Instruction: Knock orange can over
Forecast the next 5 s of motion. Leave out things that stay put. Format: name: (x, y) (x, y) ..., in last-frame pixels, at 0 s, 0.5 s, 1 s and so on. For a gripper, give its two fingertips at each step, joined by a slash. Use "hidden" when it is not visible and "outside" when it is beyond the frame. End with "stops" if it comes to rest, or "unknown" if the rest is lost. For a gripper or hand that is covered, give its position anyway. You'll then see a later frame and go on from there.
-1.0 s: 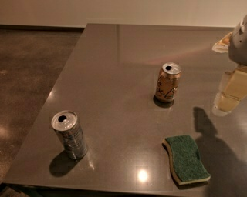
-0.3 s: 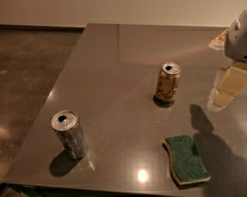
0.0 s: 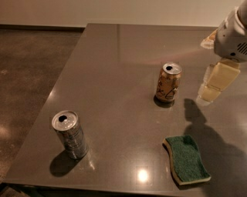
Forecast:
orange soda can: (168, 83) (168, 83) (168, 83) (168, 83) (168, 83) (169, 81) (173, 76) (179, 79) (185, 82) (183, 88) (179, 91)
robot gripper: (202, 102)/(203, 45) (185, 100)/(189, 50) (172, 101)/(179, 56) (167, 100)/(174, 60) (164, 96)/(168, 67) (164, 87)/(166, 73) (168, 80)/(171, 67) (175, 85)/(176, 71) (182, 90)/(181, 75) (181, 97)/(180, 81) (177, 100)/(177, 84)

